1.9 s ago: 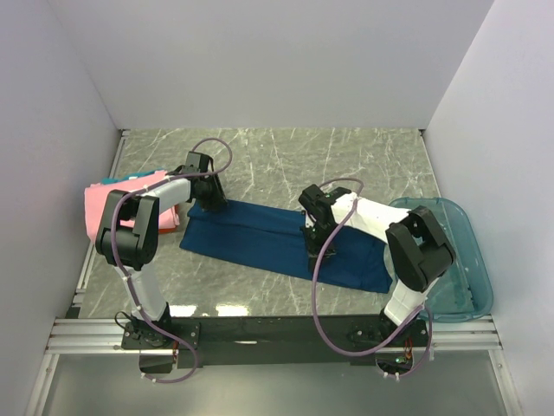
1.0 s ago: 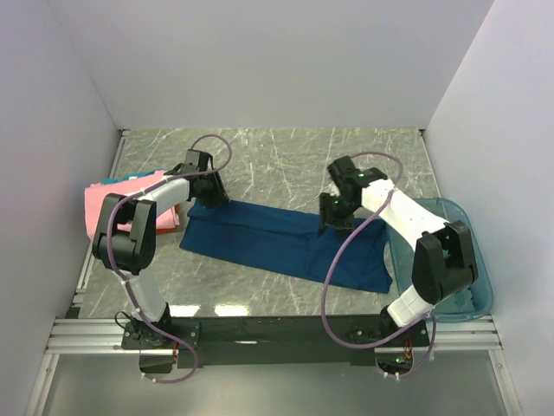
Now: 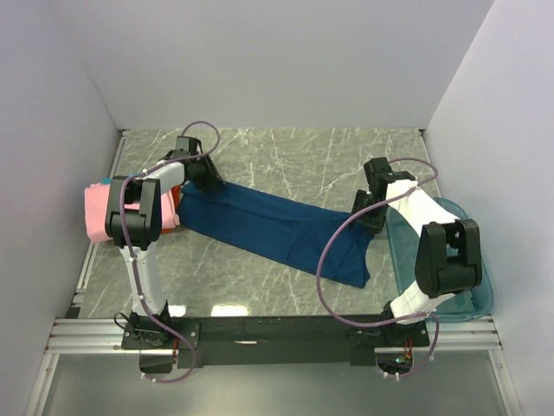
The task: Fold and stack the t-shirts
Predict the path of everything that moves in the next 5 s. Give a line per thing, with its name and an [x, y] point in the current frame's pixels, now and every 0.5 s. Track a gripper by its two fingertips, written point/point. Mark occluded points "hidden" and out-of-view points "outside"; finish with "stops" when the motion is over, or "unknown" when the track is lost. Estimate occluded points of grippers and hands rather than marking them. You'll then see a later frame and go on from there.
navy blue t-shirt: [280, 231] [280, 231] [280, 231] [280, 231] [280, 231] [280, 231] [280, 231] [281, 231] [287, 223] stops
robot's left gripper: [217, 189]/[224, 184] [216, 189]/[224, 184] [216, 189]/[224, 184] [216, 189]/[224, 184] [215, 189]/[227, 182] [226, 188]/[239, 182] [224, 202]/[237, 195] [223, 217]/[237, 210] [221, 233]/[236, 225] [218, 243]/[234, 235] [218, 221]/[236, 214]
robot's right gripper: [351, 229]/[366, 234] [356, 224]/[369, 229] [362, 224]/[362, 224] [365, 228]/[365, 228] [356, 216]/[367, 220] [336, 207]/[347, 211] [326, 225]/[337, 229] [331, 217]/[341, 221] [333, 194]/[344, 197] [331, 187]/[341, 190] [333, 169]/[344, 173]

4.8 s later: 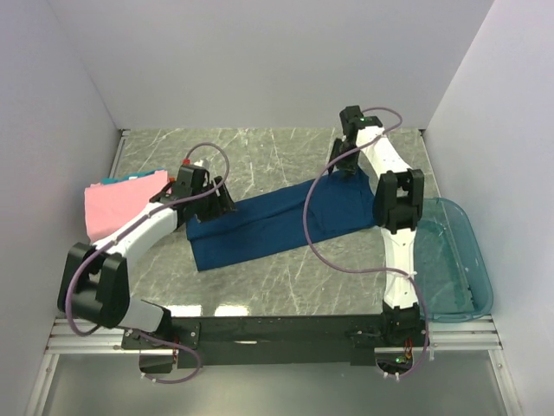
navy blue t-shirt: [288, 221] [289, 221] [289, 222] [280, 224] [273, 224] [273, 224] [274, 224] [278, 226] [286, 231] stops
robot's left gripper: [219, 216]/[237, 209] [216, 235]/[233, 229] [216, 240]/[233, 232] [225, 256]/[241, 247] [224, 273]/[240, 265] [220, 261]/[238, 252] [225, 260]/[243, 252] [237, 268]/[254, 262] [253, 285]/[269, 282] [258, 280]/[275, 279] [232, 267]/[252, 264]
robot's right gripper: [330, 176]/[340, 179] [336, 192]/[346, 196] [332, 202]/[341, 206] [320, 188]/[328, 191] [309, 184]/[317, 187] [311, 179]/[319, 182] [318, 191]/[326, 194] [318, 193]/[327, 197] [315, 184]/[323, 188] [312, 178]/[320, 182] [326, 169]/[335, 173]

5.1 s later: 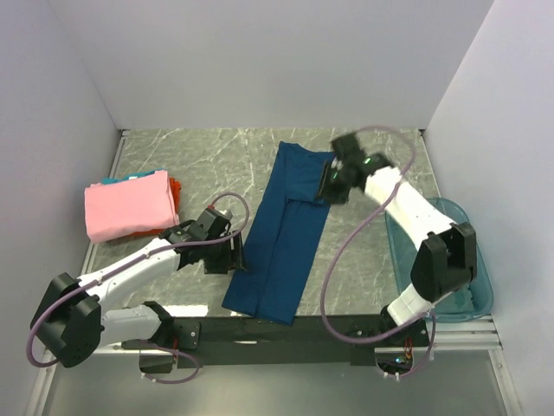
robot's left gripper: [228, 272]/[247, 269] [218, 280]/[236, 274] [213, 267]/[231, 261] [216, 274]/[233, 270] [219, 284]/[236, 282] [225, 293]/[238, 292] [224, 306]/[238, 305] [229, 306]/[235, 306] [228, 307]/[231, 307] [236, 302]/[236, 302] [245, 280]/[245, 280]
robot's right gripper: [315, 200]/[324, 203] [299, 280]/[309, 282] [289, 305]/[299, 305] [283, 315]/[294, 315] [284, 315]/[291, 315] [293, 317]/[293, 317] [294, 318]/[294, 318] [294, 318]/[294, 318] [297, 319]/[297, 319] [299, 319]/[299, 319] [308, 303]/[308, 303]

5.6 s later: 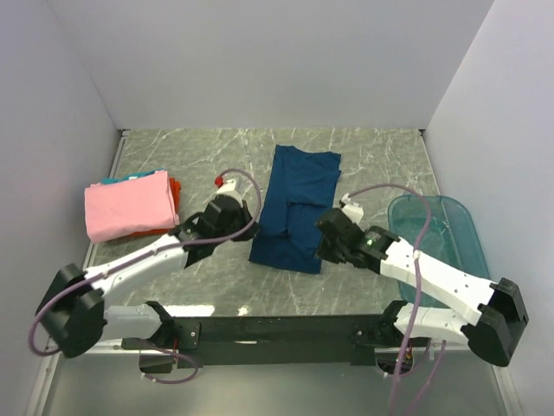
robot's left gripper: [259, 227]/[259, 227] [274, 194]/[274, 194] [275, 188]/[275, 188] [272, 187]/[274, 187] [256, 193]/[269, 188] [253, 221]/[266, 217] [256, 226]/[265, 224] [255, 227]/[266, 225] [252, 231]/[263, 229] [250, 236]/[261, 234] [249, 238]/[261, 236]
robot's right gripper: [318, 251]/[318, 251] [321, 214]/[321, 214] [327, 210]/[327, 210] [326, 207]/[328, 208] [325, 187]/[334, 191] [304, 208]/[312, 210] [302, 212]/[310, 214] [314, 176]/[322, 179] [322, 209]/[330, 212] [318, 250]/[327, 253] [316, 252]/[323, 255]

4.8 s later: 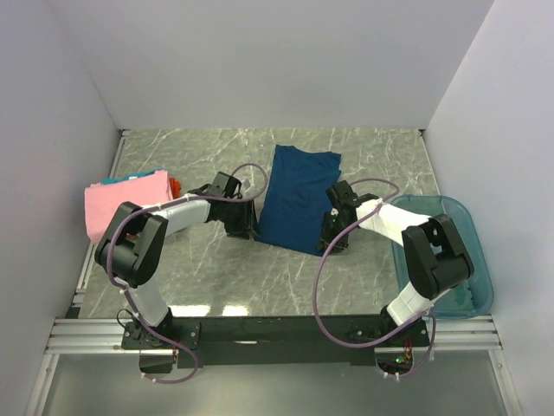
navy blue t-shirt: [299, 200] [299, 200] [299, 200] [299, 200] [299, 200] [297, 201] [297, 206] [296, 215] [298, 214] [299, 209] [299, 205]
robot's left gripper: [250, 238]/[261, 235] [251, 238]/[260, 236] [253, 241]/[260, 240] [256, 243]/[261, 242] [261, 241]/[261, 241] [256, 242]/[256, 242] [255, 243]/[255, 243] [250, 244]/[250, 244] [258, 217]/[258, 217] [266, 193]/[266, 193] [267, 179]/[267, 179]
robot's right gripper: [316, 250]/[324, 253] [319, 254]/[320, 254] [319, 254]/[320, 254] [319, 254]/[319, 254] [319, 254]/[319, 254] [319, 254]/[319, 254] [323, 259]/[323, 259] [326, 266]/[326, 266] [334, 242]/[334, 242] [339, 208]/[339, 208] [338, 190]/[338, 190]

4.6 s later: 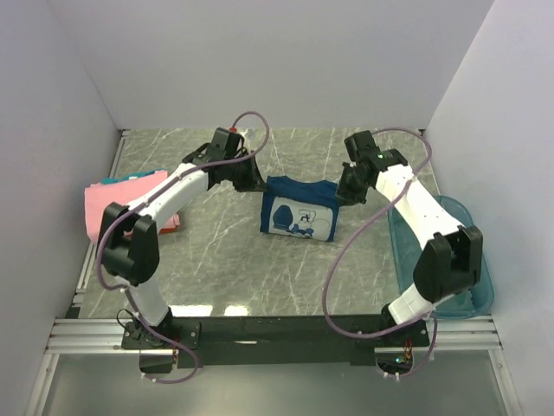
navy blue t-shirt: [299, 209] [299, 205] [300, 204] [300, 204] [300, 204] [300, 204] [300, 204] [300, 204] [300, 204] [300, 204] [278, 207]
robot's left gripper: [267, 189]/[267, 189] [267, 179]/[267, 179] [268, 181]/[268, 181] [253, 179]/[265, 173] [254, 195]/[266, 189] [257, 199]/[268, 192] [263, 199]/[274, 192] [264, 202]/[276, 195] [271, 202]/[281, 196] [280, 201]/[280, 201] [257, 201]/[257, 201]
robot's right gripper: [339, 204]/[339, 204] [337, 189]/[337, 189] [334, 190]/[334, 190] [333, 172]/[344, 176] [310, 191]/[322, 195] [300, 216]/[311, 219] [299, 217]/[310, 220] [299, 217]/[311, 220] [299, 217]/[311, 220] [299, 217]/[311, 220] [307, 214]/[321, 217]

